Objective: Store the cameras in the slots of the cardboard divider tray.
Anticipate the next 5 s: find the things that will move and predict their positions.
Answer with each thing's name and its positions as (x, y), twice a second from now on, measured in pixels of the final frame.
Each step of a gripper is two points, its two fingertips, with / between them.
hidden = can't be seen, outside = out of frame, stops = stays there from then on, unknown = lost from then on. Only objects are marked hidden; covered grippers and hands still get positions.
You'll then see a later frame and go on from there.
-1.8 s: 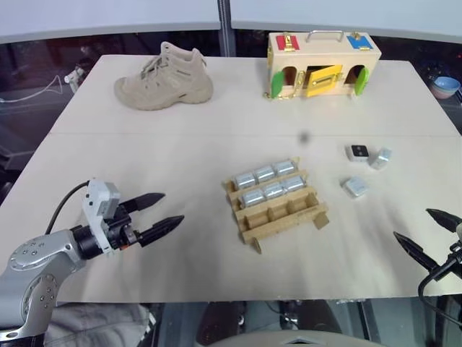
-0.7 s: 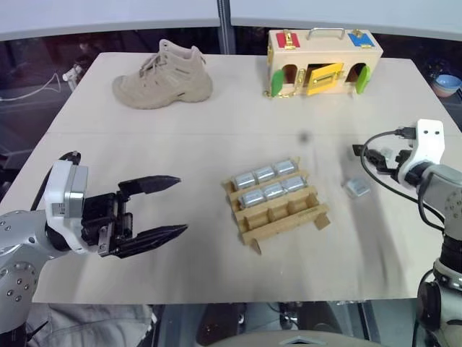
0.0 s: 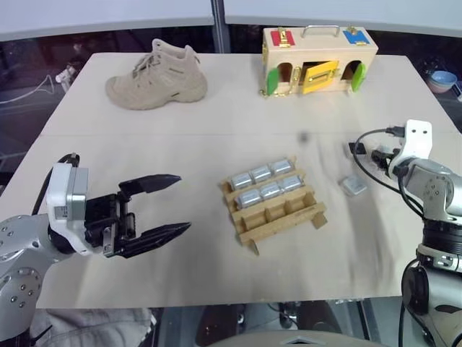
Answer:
small silver camera: (380, 158) (380, 137) (271, 187) (260, 204) (256, 214) (257, 215) stops
small silver camera: (354, 187) (354, 187) (354, 187) hidden hidden hidden hidden (351, 183) (340, 172) (329, 160) (308, 159)
left gripper: (182, 178)/(192, 223) (176, 177)/(190, 220) (162, 201)/(168, 247) (162, 202)/(169, 248) (164, 202)/(173, 248) (179, 198)/(186, 246) (194, 194)/(199, 244) (209, 193)/(212, 243) (228, 182)/(237, 219) (247, 170)/(262, 195) (268, 160)/(286, 170)
right gripper: (386, 153)/(372, 155) (385, 137)/(374, 142) (271, 176)/(273, 197) (256, 194)/(263, 212) (252, 203)/(264, 220) (290, 194)/(291, 209) (328, 185)/(318, 198) (354, 177)/(338, 189) (342, 162)/(327, 178) (331, 147)/(316, 167) (307, 143)/(295, 171)

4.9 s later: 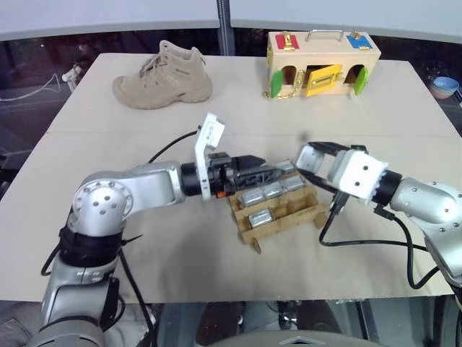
small silver camera: (310, 159) (301, 158) (292, 157) (287, 176) (284, 192) (282, 206) stops
left gripper: (266, 160)/(285, 171) (274, 158)/(287, 166) (281, 155)/(289, 160) (277, 171)/(284, 180) (275, 186)/(282, 197) (273, 197)/(280, 210) (272, 189)/(281, 206) (271, 180)/(282, 201) (271, 174)/(283, 198) (273, 177)/(283, 203) (268, 169)/(279, 194)
right gripper: (308, 143)/(297, 169) (302, 144)/(288, 179) (297, 144)/(279, 189) (336, 154)/(323, 195) (350, 157)/(344, 202) (360, 160)/(362, 209) (360, 158)/(356, 200) (359, 155)/(350, 190) (362, 156)/(350, 190) (371, 169)/(366, 215) (371, 158)/(361, 200)

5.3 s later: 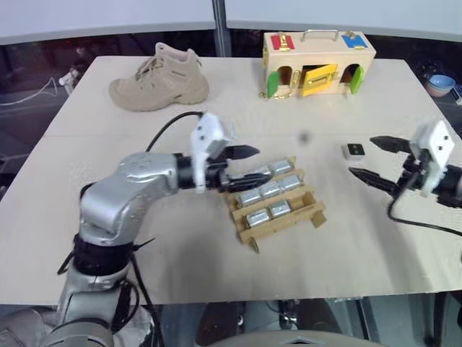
small silver camera with black face: (357, 152) (357, 152) (357, 152) (339, 154) (301, 173) (296, 174) (310, 171) (303, 194) (301, 198) stops
left gripper: (260, 151)/(273, 176) (226, 161)/(240, 199) (206, 169)/(220, 211) (233, 159)/(246, 181) (272, 168)/(283, 178) (287, 167)/(297, 174) (304, 162)/(313, 172) (300, 184)/(308, 197) (297, 187)/(304, 202) (296, 187)/(303, 202) (294, 183)/(302, 200)
right gripper: (370, 139)/(348, 168) (362, 139)/(345, 156) (356, 143)/(347, 154) (339, 142)/(329, 164) (296, 157)/(295, 187) (306, 158)/(304, 193) (363, 160)/(352, 201) (364, 168)/(359, 215) (360, 174)/(354, 219) (360, 176)/(353, 221) (356, 178)/(348, 221)

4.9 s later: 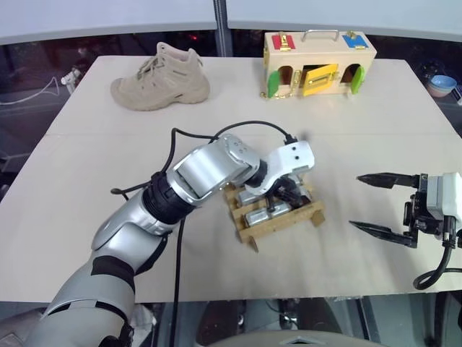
left gripper: (295, 186)/(302, 201) (294, 170)/(303, 194) (263, 149)/(280, 174) (209, 180)/(216, 219) (201, 190)/(207, 233) (206, 190)/(214, 233) (209, 189)/(218, 231) (212, 192)/(221, 233) (214, 196)/(223, 237) (214, 198)/(223, 239) (214, 200)/(224, 242)
right gripper: (356, 178)/(349, 221) (355, 177)/(347, 220) (341, 169)/(331, 207) (312, 168)/(303, 200) (301, 170)/(297, 202) (300, 181)/(298, 200) (305, 187)/(304, 205) (306, 184)/(305, 202) (307, 187)/(304, 204) (303, 186)/(300, 202) (302, 185)/(298, 202)

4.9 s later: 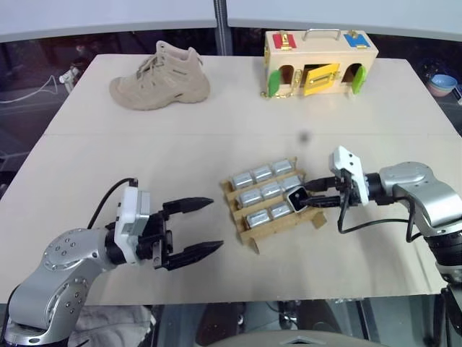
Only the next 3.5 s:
small silver camera with black face: (298, 198) (298, 198) (295, 198) (292, 197) (291, 190) (299, 195) (299, 199) (297, 201)
right gripper: (302, 185)/(299, 202) (301, 185)/(296, 205) (300, 185)/(295, 202) (299, 186)/(294, 199) (298, 182)/(288, 199) (306, 186)/(303, 201) (306, 189)/(301, 204) (303, 190)/(295, 207)

